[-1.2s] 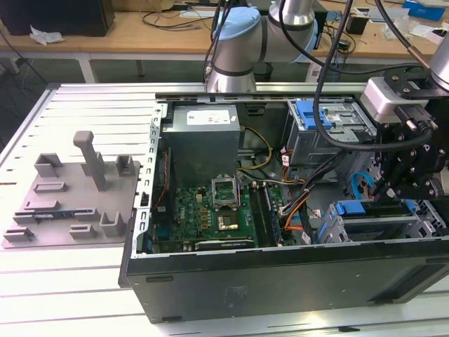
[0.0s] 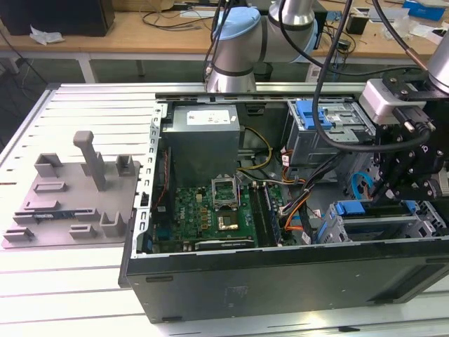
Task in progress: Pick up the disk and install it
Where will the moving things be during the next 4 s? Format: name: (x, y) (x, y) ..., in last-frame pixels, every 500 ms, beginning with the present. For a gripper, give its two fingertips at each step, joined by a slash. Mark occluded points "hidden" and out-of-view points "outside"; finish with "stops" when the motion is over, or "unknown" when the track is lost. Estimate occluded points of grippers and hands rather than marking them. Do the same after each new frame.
gripper: (378, 196)/(380, 199) (378, 195)/(380, 198) (377, 195)/(379, 199) (377, 196)/(378, 200) (376, 197)/(378, 201) (375, 197)/(378, 201) (374, 191)/(381, 204) (378, 177)/(387, 191) (382, 166)/(392, 180)

